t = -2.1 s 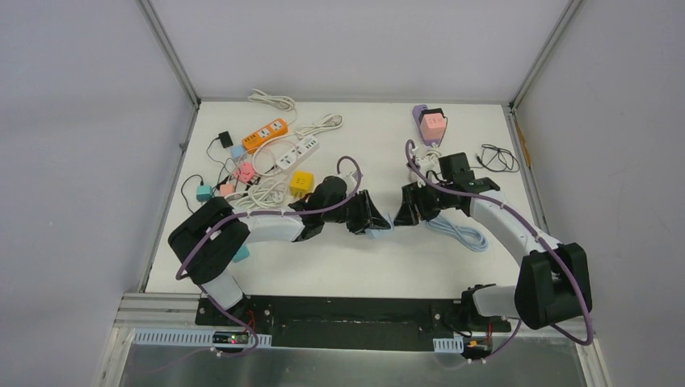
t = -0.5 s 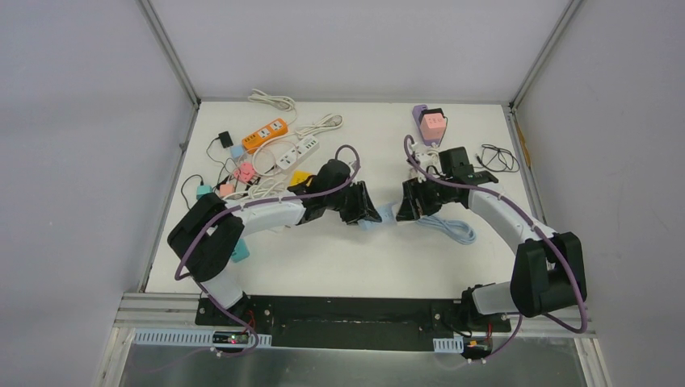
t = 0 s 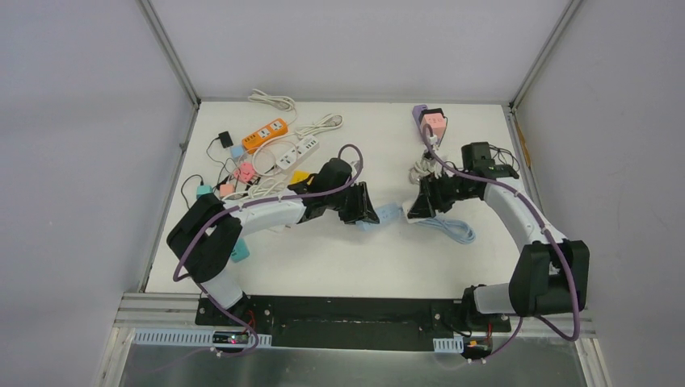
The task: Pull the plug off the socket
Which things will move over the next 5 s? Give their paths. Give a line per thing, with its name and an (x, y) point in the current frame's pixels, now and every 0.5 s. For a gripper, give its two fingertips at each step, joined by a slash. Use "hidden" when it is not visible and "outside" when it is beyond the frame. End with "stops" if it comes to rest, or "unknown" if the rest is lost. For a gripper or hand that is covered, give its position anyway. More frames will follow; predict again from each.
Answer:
white cube plug: (413, 212) (437, 205) (441, 202) (440, 202) (427, 211) (415, 220) (409, 219) stops
robot's left gripper: (374, 220)/(379, 219) (375, 209)/(380, 208) (351, 215)/(370, 214) (325, 186)/(347, 191) (299, 191)/(325, 199) (332, 207)/(353, 234) (363, 205)/(378, 237) (388, 200)/(401, 233) (401, 206)/(412, 238) (403, 207)/(412, 231) (403, 209)/(411, 229)
robot's right gripper: (409, 215)/(418, 209) (429, 209)/(437, 204) (435, 206)/(444, 202) (434, 206)/(441, 203) (424, 211)/(429, 207) (410, 225)/(413, 221) (406, 224)/(407, 221) (402, 226)/(403, 224) stops

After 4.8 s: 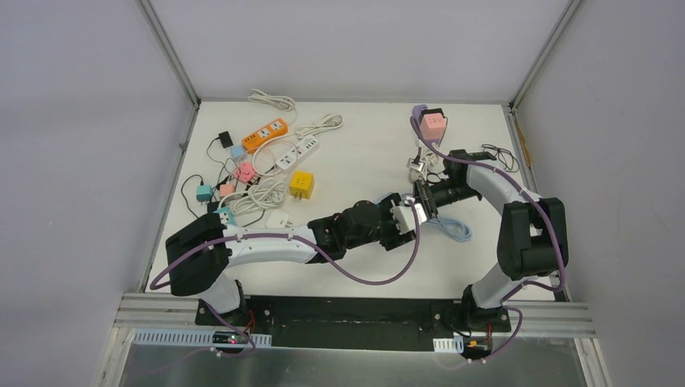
white cube plug: (406, 218) (405, 218) (404, 219) hidden hidden hidden (300, 211) stops
robot's left gripper: (403, 209)/(412, 229) (402, 211)/(410, 230) (392, 218)/(401, 236) (345, 207)/(360, 219) (293, 206)/(311, 208) (288, 211)/(306, 211) (293, 208)/(312, 206) (282, 204)/(312, 202) (290, 201)/(318, 199) (296, 203)/(322, 198) (296, 204)/(321, 198)
robot's right gripper: (398, 226)/(399, 225) (395, 226)/(398, 225) (397, 225)/(401, 225) (411, 216)/(416, 214) (419, 212)/(425, 211) (421, 211)/(427, 210) (421, 211)/(428, 210) (422, 211)/(428, 210) (427, 208)/(436, 202) (423, 199)/(441, 186) (417, 204)/(425, 199)

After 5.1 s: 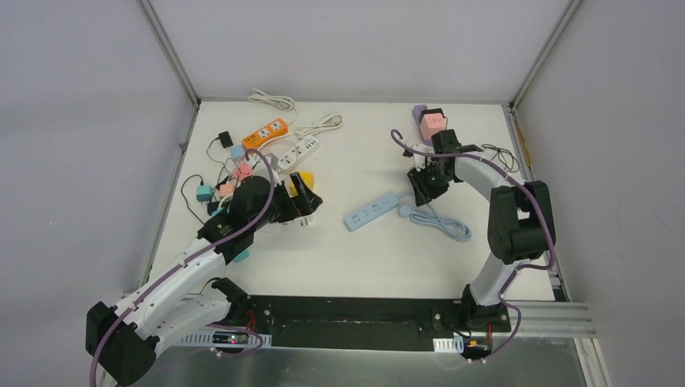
light blue power strip: (371, 212) (382, 210) (435, 206) (470, 212) stops
purple power strip: (427, 126) (427, 126) (427, 126) (427, 126) (427, 126) (427, 126) (427, 126) (426, 128) (418, 140) (410, 152) (373, 200)
pink cube plug: (433, 126) (433, 126) (433, 126) (433, 126) (433, 126) (433, 126) (433, 126) (432, 128) (423, 142) (414, 155) (383, 202)
black power adapter: (432, 113) (432, 113) (432, 113) (432, 113) (432, 113) (432, 113) (432, 113) (431, 115) (423, 128) (416, 140) (376, 189)
robot's left gripper: (296, 204)/(321, 198) (296, 204)/(321, 199) (301, 202)/(326, 197) (311, 203)/(333, 198) (312, 202)/(334, 197) (304, 196)/(326, 193) (296, 181)/(323, 178) (315, 144)/(341, 143) (323, 149)/(346, 148) (307, 168)/(328, 167) (298, 189)/(316, 186)
robot's right gripper: (418, 204)/(425, 200) (428, 203)/(428, 203) (496, 209)/(496, 209) (521, 237)/(521, 237) (520, 226)/(539, 230) (470, 181)/(485, 180) (433, 149)/(447, 151) (425, 154)/(440, 157) (420, 156)/(435, 159) (412, 183)/(414, 182) (391, 233)/(393, 230)

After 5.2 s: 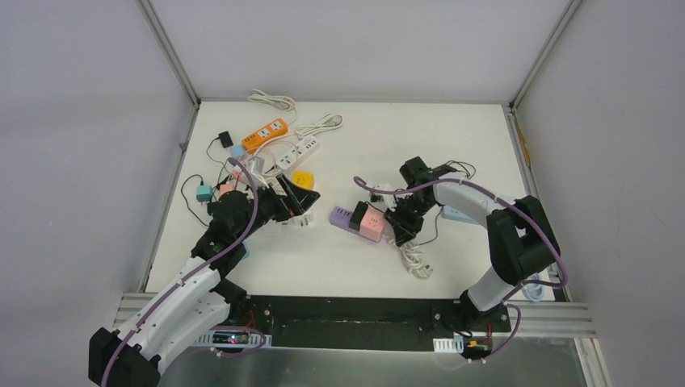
purple power strip: (355, 224) (366, 194) (366, 193) (366, 193) (366, 193) (366, 193) (367, 197) (375, 208) (384, 217) stops
pink cube plug: (372, 224) (384, 188) (384, 188) (384, 188) (384, 188) (384, 188) (386, 191) (395, 203) (406, 211) stops
black power adapter: (359, 215) (367, 184) (367, 184) (367, 184) (367, 184) (367, 184) (369, 187) (378, 198) (388, 206) stops
robot's left gripper: (300, 197)/(318, 192) (300, 198)/(323, 200) (319, 180)/(338, 198) (327, 180)/(346, 195) (331, 186)/(344, 208) (327, 189)/(339, 214) (332, 185)/(348, 203) (342, 198)/(356, 218) (346, 196)/(362, 190) (354, 210)/(369, 198) (369, 209)/(373, 203)
robot's right gripper: (398, 243)/(400, 238) (408, 201)/(414, 190) (426, 193)/(431, 176) (411, 196)/(409, 171) (382, 195)/(379, 170) (377, 199)/(378, 174) (381, 199)/(381, 183) (395, 214)/(393, 198) (403, 221)/(401, 205) stops

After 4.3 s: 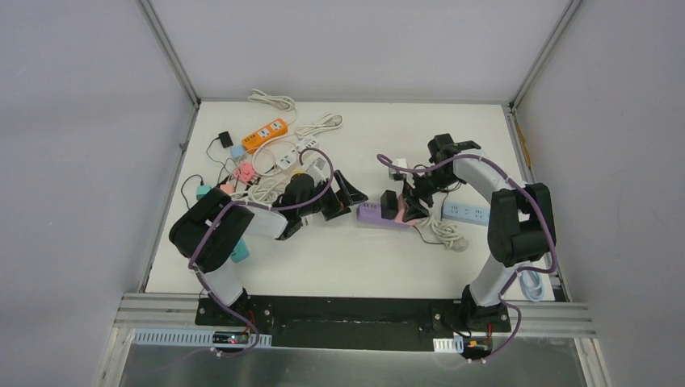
robot's left gripper: (352, 206)/(367, 196) (366, 212)/(374, 202) (370, 208)/(373, 203) (371, 203)/(374, 198) (375, 200)/(378, 195) (376, 198)/(379, 193) (376, 199)/(379, 194) (375, 200)/(378, 195) (374, 202)/(377, 198) stops

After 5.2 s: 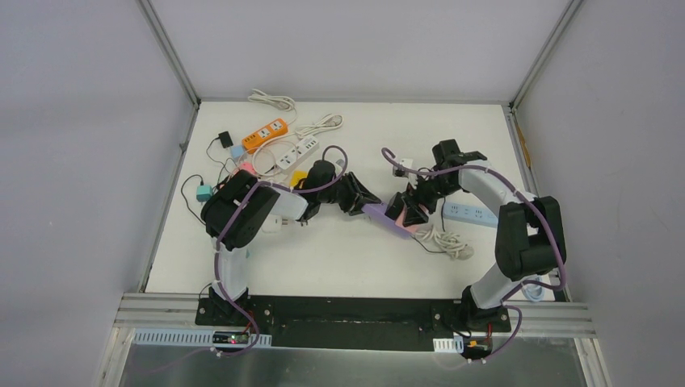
pink cube plug: (410, 217) (414, 216) (412, 218) (414, 214) (411, 216) (413, 213) (414, 213) (422, 204) (438, 193) (456, 183) (474, 174)
robot's right gripper: (404, 224)/(407, 211) (407, 222)/(410, 210) (405, 225)/(408, 212) (409, 218)/(412, 207) (405, 225)/(407, 212) (410, 215)/(413, 205) (409, 216)/(412, 206) (414, 207)/(419, 198) (445, 180)/(455, 177) (452, 171)/(465, 168) (465, 170)/(479, 173)

